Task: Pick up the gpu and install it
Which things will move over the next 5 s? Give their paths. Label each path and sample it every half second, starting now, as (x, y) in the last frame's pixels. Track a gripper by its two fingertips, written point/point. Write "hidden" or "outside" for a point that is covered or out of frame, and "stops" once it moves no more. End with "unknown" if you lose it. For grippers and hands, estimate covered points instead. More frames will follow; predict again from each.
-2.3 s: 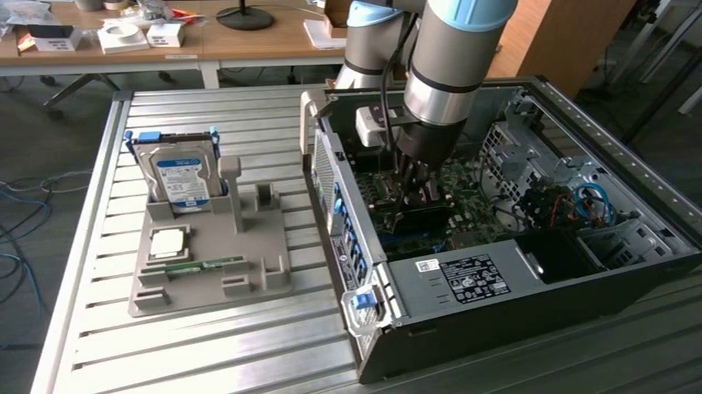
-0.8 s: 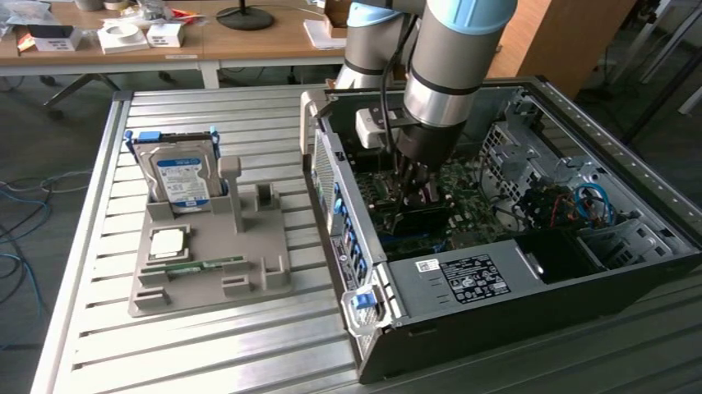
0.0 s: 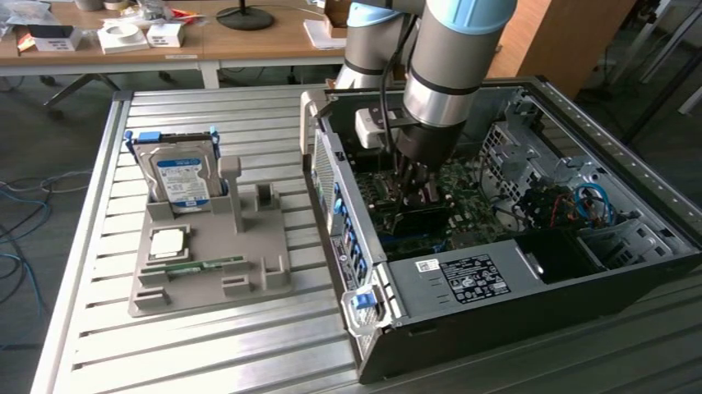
gripper: (404, 207)/(404, 207) (404, 207)/(404, 207) (404, 207)/(404, 207) (404, 207)/(404, 208) (403, 208)/(404, 208) (403, 208)/(403, 208) (403, 208)/(403, 208) (404, 206)/(404, 207) (404, 204)/(405, 204) (406, 199)/(406, 199) (408, 192)/(409, 192)

